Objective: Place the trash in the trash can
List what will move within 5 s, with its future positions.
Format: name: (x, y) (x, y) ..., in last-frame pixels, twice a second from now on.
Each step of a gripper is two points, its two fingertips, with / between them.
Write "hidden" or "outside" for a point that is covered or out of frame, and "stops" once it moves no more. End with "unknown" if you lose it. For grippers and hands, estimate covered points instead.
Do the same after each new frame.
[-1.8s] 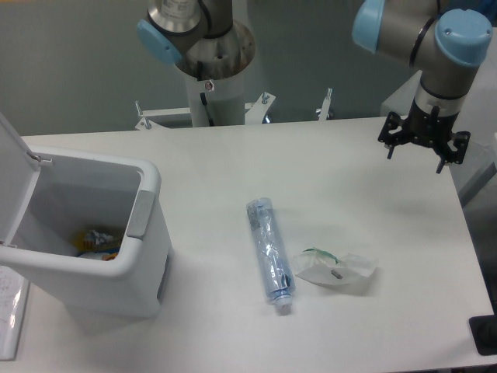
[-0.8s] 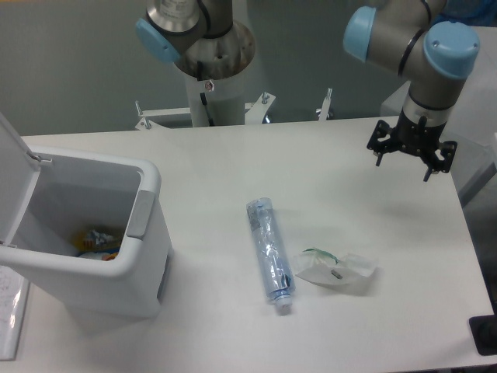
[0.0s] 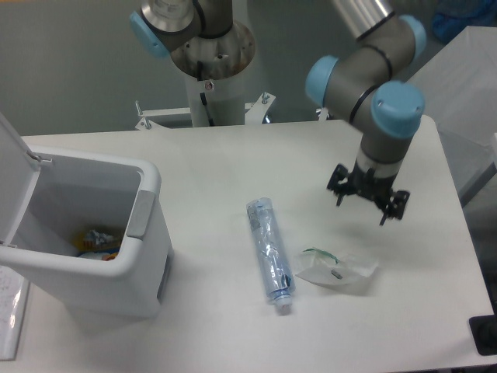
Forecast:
crumpled white plastic wrapper: (336, 269) (336, 269) (336, 269) (336, 269) (336, 268) (332, 269) (330, 274) (333, 282) (306, 285) (229, 273) (128, 235)
gripper: (380, 221)/(340, 204) (359, 255)/(319, 237) (352, 267)/(312, 247) (347, 281)/(308, 260) (346, 272)/(313, 253) (330, 264)/(330, 264) (334, 265)/(334, 265) (336, 270)/(336, 270) (330, 265)/(330, 265) (241, 244)/(241, 244) (118, 180)/(118, 180)

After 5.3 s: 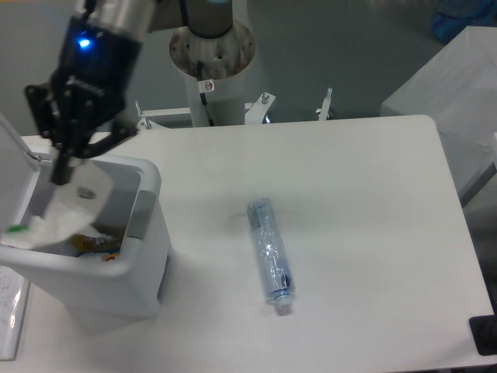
crumpled white plastic wrapper: (67, 208) (90, 238) (92, 243) stops
gripper: (66, 182)/(66, 182) (65, 165)/(6, 133) (226, 175)/(158, 159) (386, 202)/(321, 200) (421, 231)/(364, 232) (419, 251)/(373, 259) (400, 262)/(358, 269) (387, 273)/(344, 281) (365, 292)/(324, 303) (343, 299)/(302, 310) (324, 300)/(284, 309)

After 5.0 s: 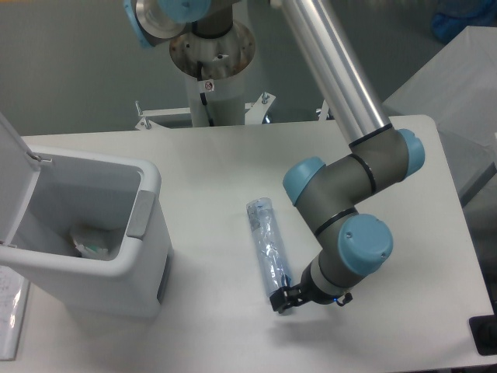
clear plastic bottle: (270, 254) (270, 254) (269, 254) (273, 253) (277, 250) (284, 245) (281, 238) (248, 217) (194, 186) (130, 169) (100, 190)
gripper: (324, 300)/(284, 309) (302, 298)/(265, 306) (283, 304)/(277, 305) (286, 304)/(286, 304) (287, 304)/(287, 304) (301, 297)/(301, 297) (301, 296)/(301, 296) (257, 270)/(257, 270) (192, 211)/(192, 211) (118, 165)/(118, 164) (69, 203)/(66, 202)

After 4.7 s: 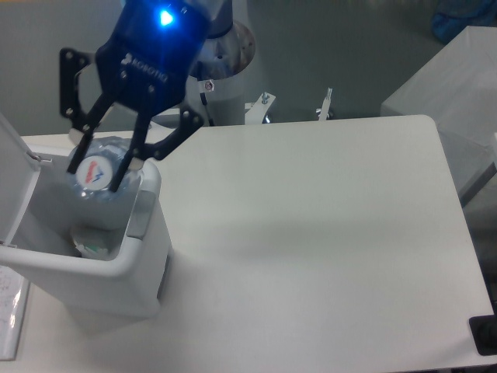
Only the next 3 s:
clear plastic bottle: (103, 169) (97, 206) (119, 222) (126, 221) stops
gripper: (99, 181)/(96, 179) (32, 234)/(17, 227) (64, 257)/outside (219, 269)/(146, 244) (432, 260)/(369, 253) (473, 243)/(413, 248) (461, 224)/(402, 224)

